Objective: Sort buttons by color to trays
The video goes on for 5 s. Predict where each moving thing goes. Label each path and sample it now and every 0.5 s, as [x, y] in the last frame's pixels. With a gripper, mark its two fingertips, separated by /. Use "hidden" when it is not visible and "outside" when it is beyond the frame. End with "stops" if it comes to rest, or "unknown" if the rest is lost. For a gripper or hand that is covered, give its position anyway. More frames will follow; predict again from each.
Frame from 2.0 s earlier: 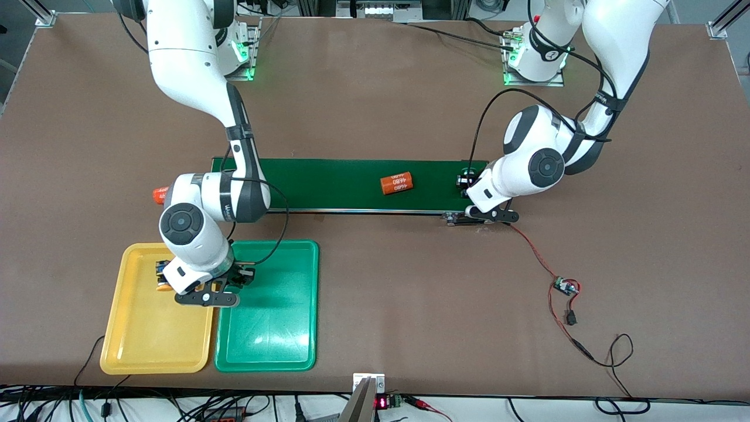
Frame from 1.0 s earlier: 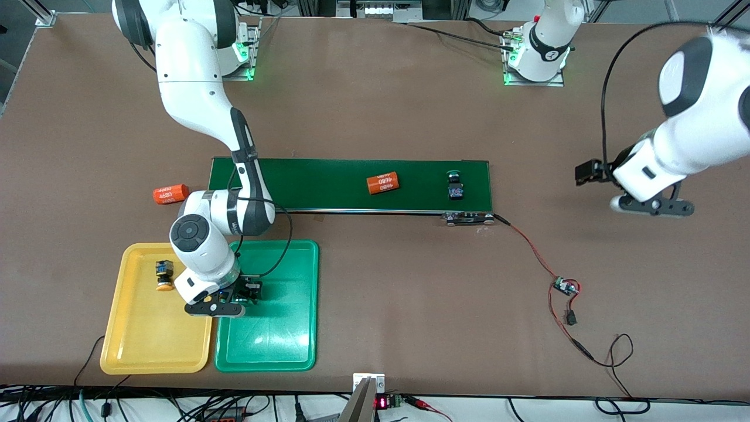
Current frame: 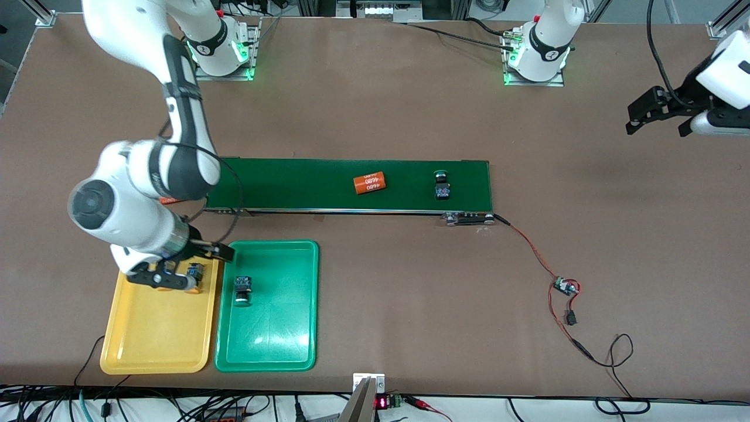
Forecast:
orange cylinder: [369, 183] [363, 183] [356, 183] [351, 183] [345, 183] [339, 183] [332, 183] [326, 183] [320, 183] [315, 183] [309, 183]
green push button with black body: [442, 185] [436, 185] [430, 185] [423, 185] [417, 185] [411, 184] [405, 184] [399, 184] [393, 184] [387, 184] [381, 184]
robot's right gripper: [191, 252]/[226, 257] [149, 226]/[189, 230] [100, 226]/[144, 230] [90, 223]/[130, 226] [114, 200]/[157, 205] [117, 199]/[159, 203] [120, 197]/[160, 202] [136, 199]/[175, 203] [145, 202]/[183, 205] [158, 202]/[196, 204] [176, 201]/[214, 202]

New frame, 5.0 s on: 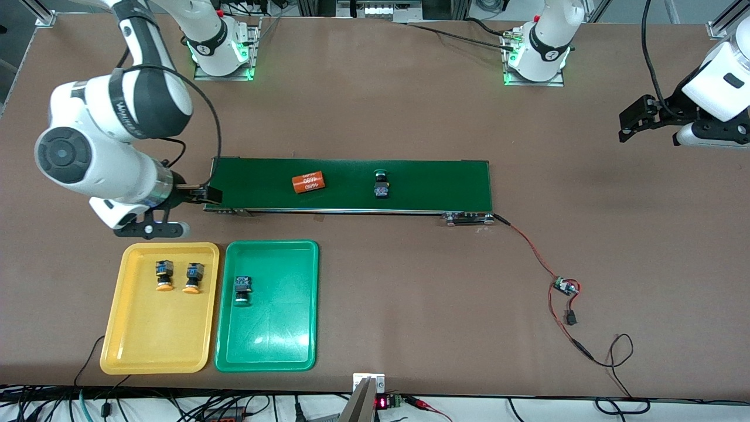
orange cylinder: [308, 183] [302, 182] [296, 182] [290, 182] [284, 182] [278, 182] [272, 182] [266, 182] [262, 182] hidden [247, 182]
green push button with black body: [381, 184] [375, 184] [369, 184] [363, 184] [357, 184] hidden hidden hidden hidden hidden [268, 293]
robot's right gripper: [179, 201]/[217, 202] [214, 200]/[251, 202] [246, 201]/[282, 201] [276, 198]/[311, 197] [304, 184]/[338, 185] [323, 186]/[356, 190] [329, 189]/[360, 192] [340, 191]/[353, 193] [314, 223]/[328, 227] [270, 274]/[285, 277] [266, 296]/[280, 297]

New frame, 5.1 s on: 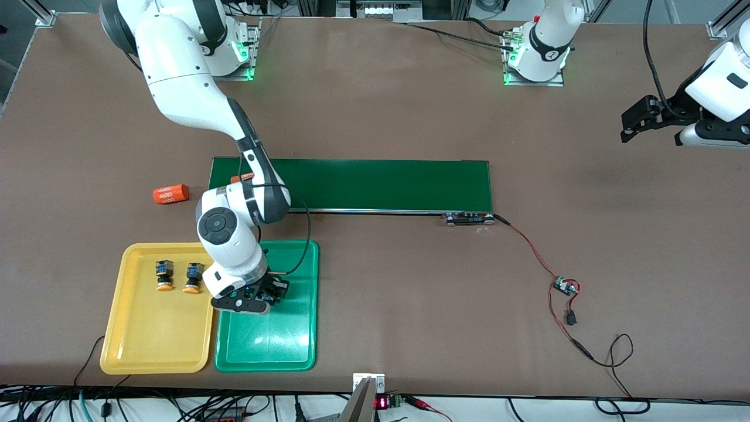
orange cylinder: [247, 182] [242, 183] [236, 184] [230, 186] [224, 187] [217, 189] [210, 190] [203, 191] [184, 203] [170, 217] [170, 219]
robot's right gripper: [263, 298]/[277, 300] [237, 290]/[271, 295] [174, 270]/[214, 274] [92, 228]/[135, 232] [28, 182]/[74, 185] [35, 168]/[82, 170] [38, 160]/[85, 162] [39, 156]/[87, 157] [38, 149]/[86, 151] [39, 148]/[87, 149] unknown

